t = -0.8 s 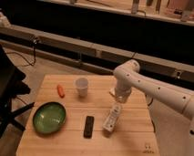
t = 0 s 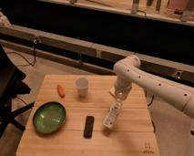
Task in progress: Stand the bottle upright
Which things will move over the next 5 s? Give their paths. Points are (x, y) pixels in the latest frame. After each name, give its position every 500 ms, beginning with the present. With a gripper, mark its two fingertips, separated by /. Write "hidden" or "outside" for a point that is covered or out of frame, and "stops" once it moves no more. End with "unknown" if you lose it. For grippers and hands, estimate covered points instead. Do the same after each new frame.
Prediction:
clear plastic bottle with white label: (113, 114) (113, 112) (114, 109) (114, 105) (114, 100) (114, 96) (115, 92) (115, 88) (117, 87) (119, 85) (117, 84)
robot's right gripper: (121, 100)/(120, 100) (122, 96)/(121, 96) (121, 95)/(120, 95) (121, 91)/(120, 90) (118, 82)/(117, 82) (116, 75)/(114, 75) (118, 75)/(117, 75) (120, 73)/(119, 73) (122, 71)/(121, 71) (124, 70)/(122, 70) (118, 68)/(117, 68)

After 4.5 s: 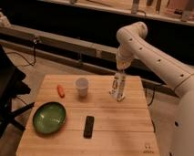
clear plastic bottle with white label: (119, 85) (117, 84) (116, 83) (115, 82) (113, 81) (112, 80) (111, 79) (109, 78) (108, 77) stops
robot's right gripper: (124, 70)/(122, 70) (118, 68)/(117, 68) (113, 66)/(112, 66) (109, 63)/(107, 63) (108, 63)/(107, 63) (107, 62)/(105, 62) (110, 63)/(109, 63) (110, 63)/(109, 64) (108, 63)/(107, 64) (108, 62)/(104, 64) (112, 60)/(99, 69)

